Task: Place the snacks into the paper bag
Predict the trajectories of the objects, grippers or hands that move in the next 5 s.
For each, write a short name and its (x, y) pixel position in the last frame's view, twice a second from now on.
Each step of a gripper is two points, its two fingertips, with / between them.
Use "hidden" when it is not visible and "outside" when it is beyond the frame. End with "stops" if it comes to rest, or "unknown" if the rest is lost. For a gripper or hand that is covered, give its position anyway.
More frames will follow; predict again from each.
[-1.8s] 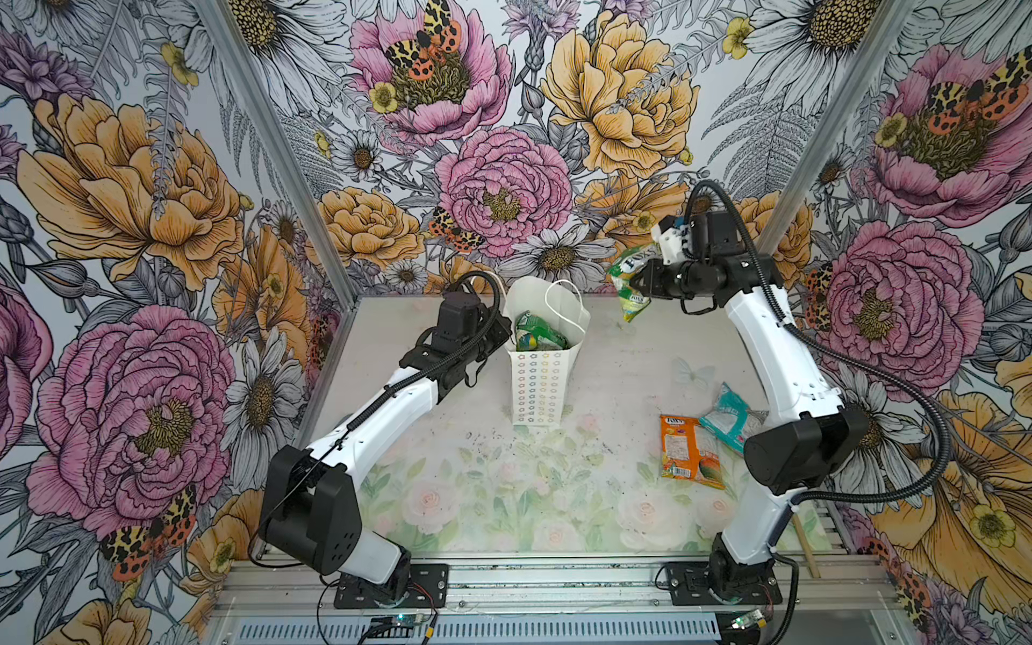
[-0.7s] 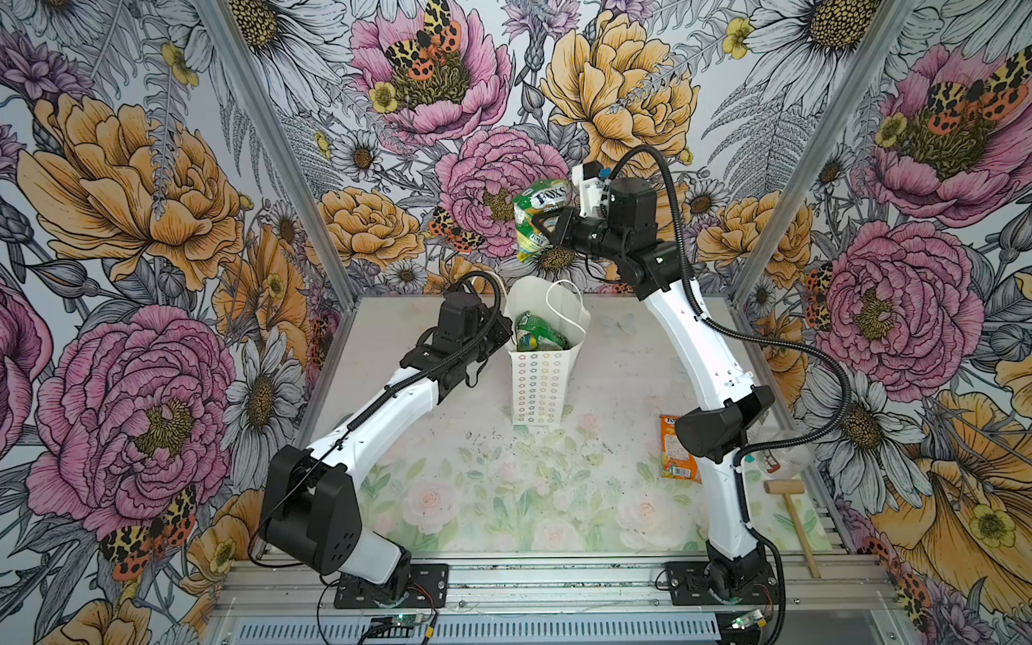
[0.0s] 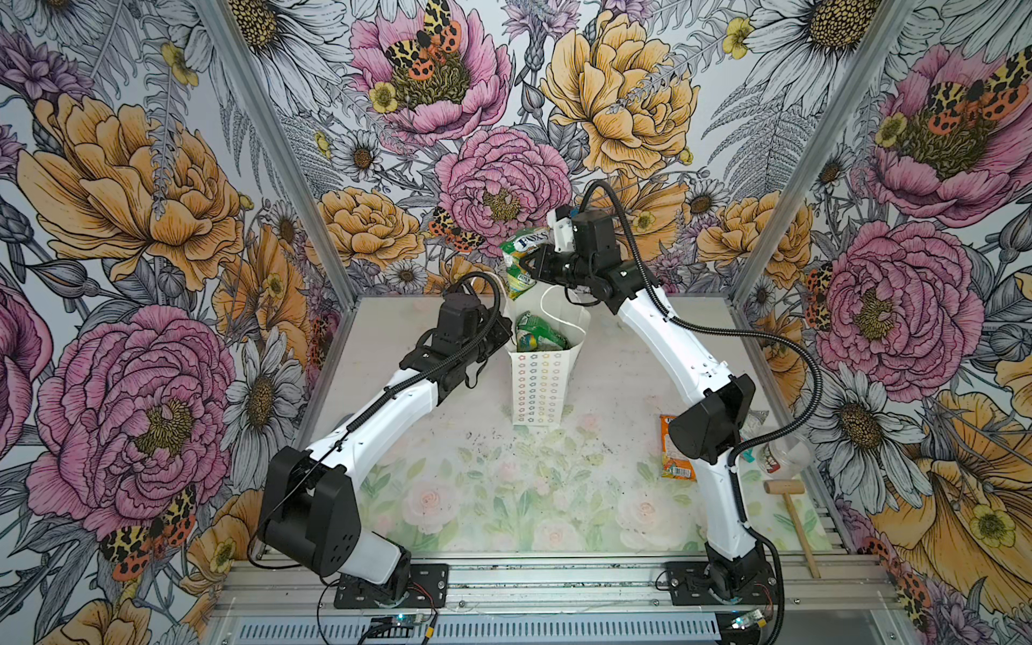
green candy packet: (526, 261) (535, 274) (535, 287) (535, 291) (531, 298) (531, 306) (529, 316) (535, 329) (538, 335) stops
robot's right gripper: (522, 260)/(525, 261) (535, 270)/(539, 270) (538, 285)/(542, 286) (539, 289)/(543, 289) (535, 294)/(539, 294) (536, 299)/(539, 299) (535, 299)/(541, 300) (531, 299)/(543, 300) (528, 288)/(545, 289) (548, 274)/(576, 272) (607, 339)/(642, 341)

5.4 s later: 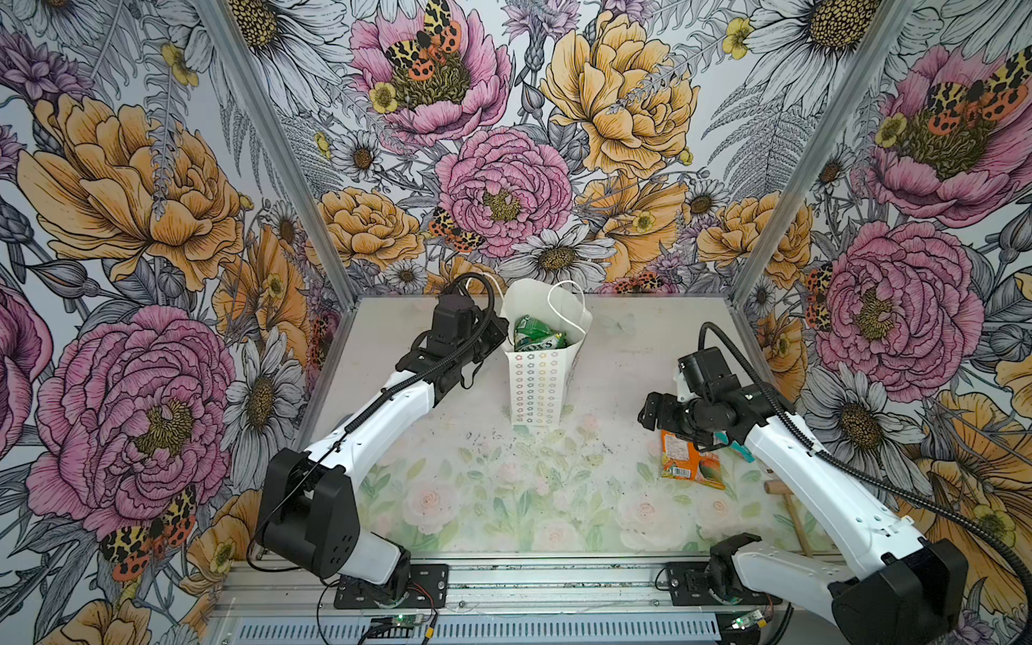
orange candy packet: (689, 450) (689, 450) (689, 450) (686, 448) (668, 436) (636, 420) (634, 419) (633, 419) (632, 418) (633, 409) (634, 393)
robot's right gripper: (640, 418)/(678, 430) (659, 432)/(699, 449) (674, 442)/(715, 460) (669, 446)/(707, 464) (648, 424)/(684, 442) (618, 392)/(654, 402) (623, 395)/(658, 384) (627, 420)/(661, 408) (626, 426)/(654, 418) (633, 422)/(644, 420) (638, 402)/(643, 402)

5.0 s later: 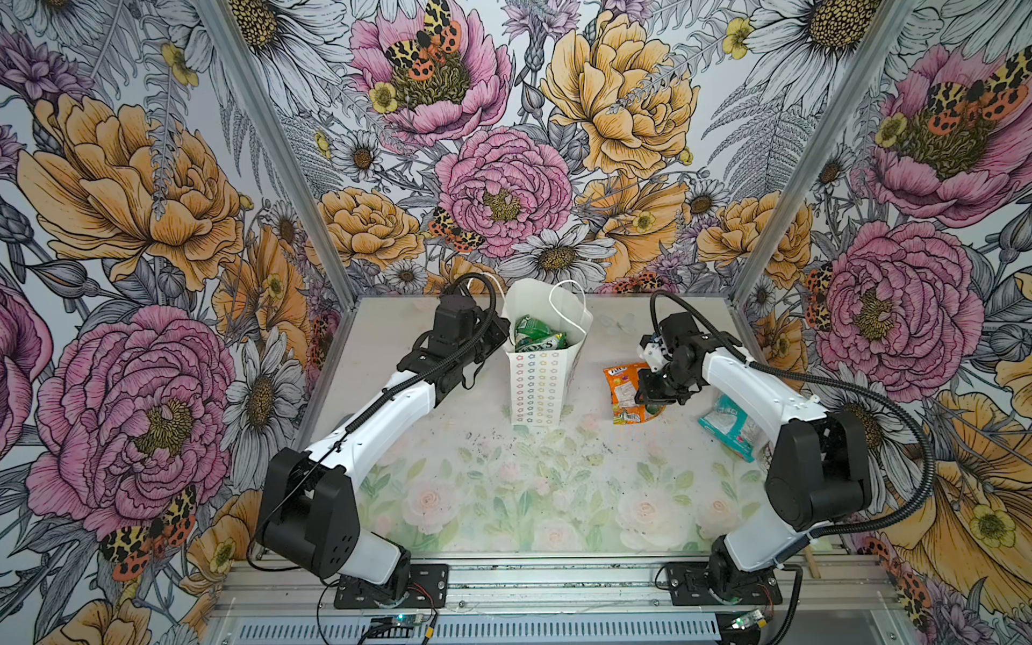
orange candy packet: (634, 392) (662, 279) (614, 253) (555, 240) (540, 237) (541, 248) (544, 261) (547, 269) (534, 253) (517, 229) (525, 248)
robot's right gripper: (638, 400)/(643, 400) (662, 290)/(667, 291) (628, 237)/(633, 239) (543, 243)/(548, 244) (543, 246)/(548, 248) (542, 259)/(547, 260) (548, 282)/(553, 283) (557, 284)/(563, 285) (541, 241)/(547, 241) (524, 240)/(530, 240) (531, 262)/(537, 262)

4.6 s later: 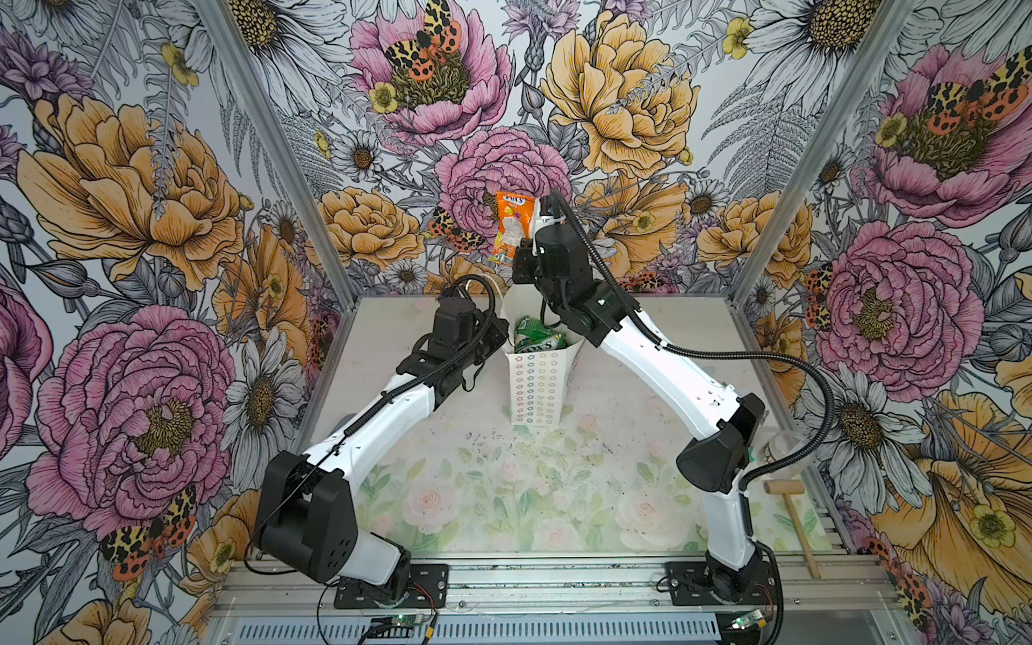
orange candy packet: (514, 226) (527, 251) (539, 274) (546, 290) (542, 305) (537, 316) (538, 331) stops
robot's right gripper: (526, 240)/(532, 240) (532, 266)/(538, 266) (553, 281)/(559, 281) (560, 300)/(565, 300) (559, 314)/(564, 313) (552, 322)/(558, 321) (545, 314)/(568, 311) (564, 306)/(600, 301) (652, 339)/(703, 338) (691, 399)/(740, 409) (690, 406)/(734, 422)

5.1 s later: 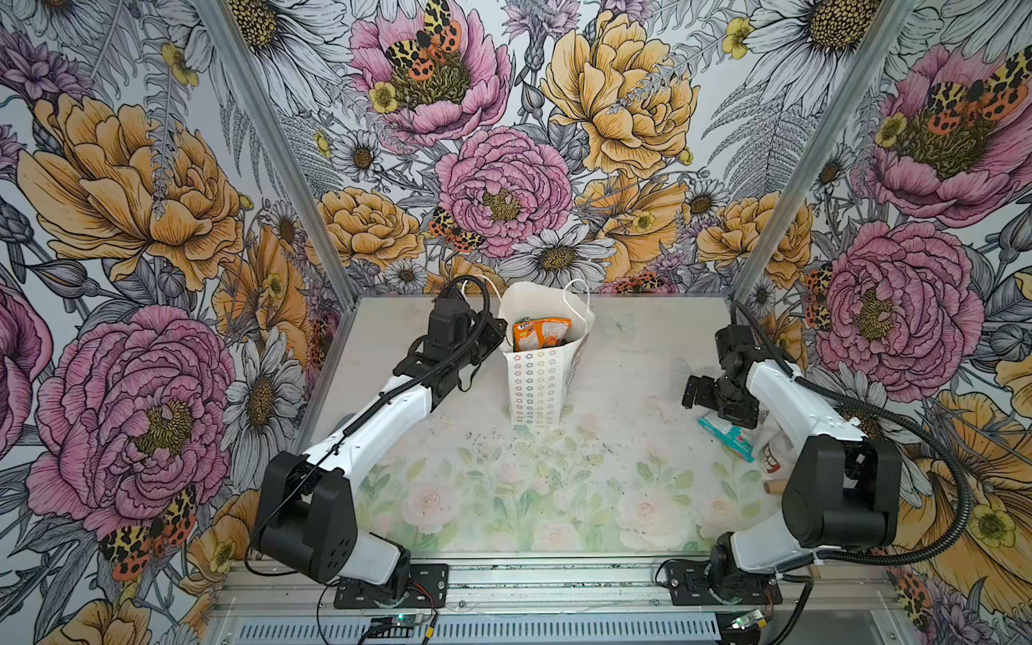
teal snack packet: (734, 426) (734, 426) (727, 422) (695, 410) (687, 410) (685, 410) (685, 410) (685, 410) (683, 408) (681, 404) (679, 397)
robot's right gripper: (689, 406)/(733, 422) (687, 410)/(730, 425) (676, 410)/(716, 425) (637, 394)/(673, 406) (637, 379)/(673, 392) (668, 397)/(701, 425) (685, 403)/(715, 437) (685, 400)/(710, 435) (682, 399)/(705, 434) (681, 394)/(700, 421) (687, 395)/(690, 399)

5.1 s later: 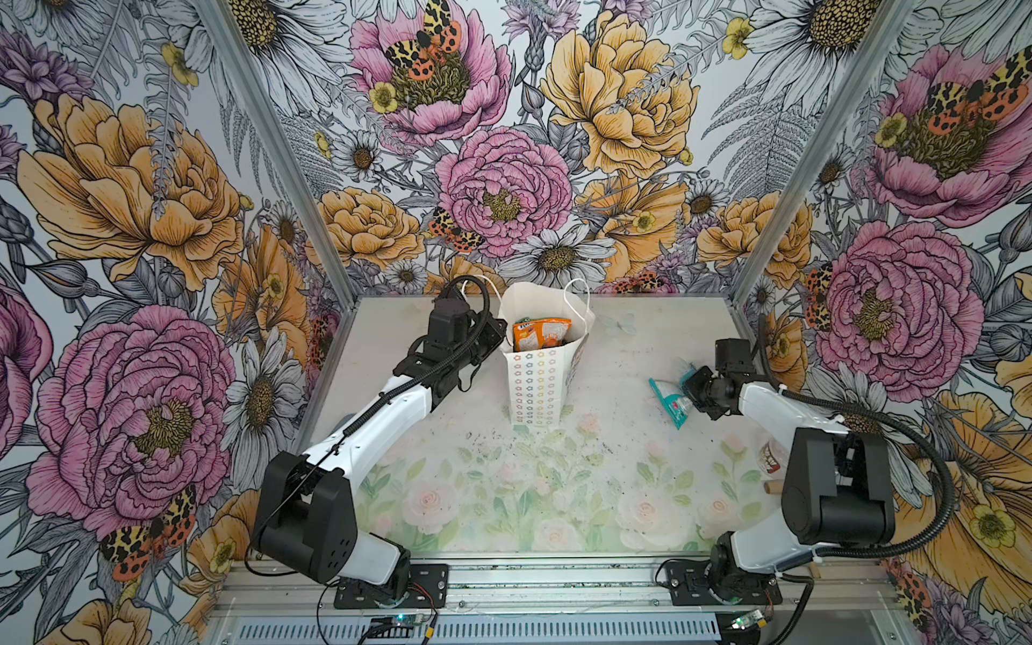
teal snack packet: (679, 395) (684, 289) (589, 205) (531, 240) (532, 273) (539, 290) (543, 305) (543, 319) (540, 327) stops
robot's right gripper: (687, 391)/(691, 396) (691, 285)/(695, 289) (599, 201)/(604, 203) (536, 234)/(542, 235) (532, 261)/(538, 261) (545, 280)/(552, 280) (551, 300)/(558, 299) (543, 315)/(549, 313) (542, 318)/(548, 317) (542, 328)/(548, 327) (542, 329)/(548, 328)

